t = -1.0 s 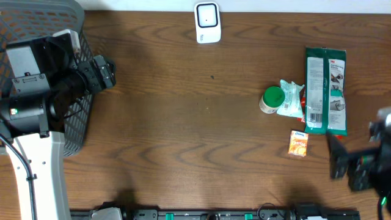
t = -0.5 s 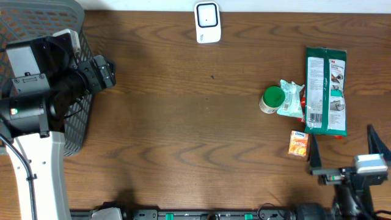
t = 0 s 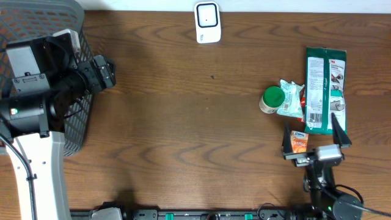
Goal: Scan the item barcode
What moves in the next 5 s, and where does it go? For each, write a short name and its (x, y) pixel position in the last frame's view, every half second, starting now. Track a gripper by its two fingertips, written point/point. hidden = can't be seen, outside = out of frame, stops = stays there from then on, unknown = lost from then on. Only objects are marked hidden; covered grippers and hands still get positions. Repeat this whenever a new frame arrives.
robot's left gripper: (83, 73)/(113, 65) (83, 74)/(113, 65) (83, 73)/(113, 65) (75, 76)/(108, 68) (58, 141)/(101, 138) (54, 156)/(103, 162) (72, 120)/(116, 128) (102, 114)/(134, 119) (111, 123)/(141, 127) stops
robot's right gripper: (286, 121)/(328, 113) (270, 129)/(303, 121) stops

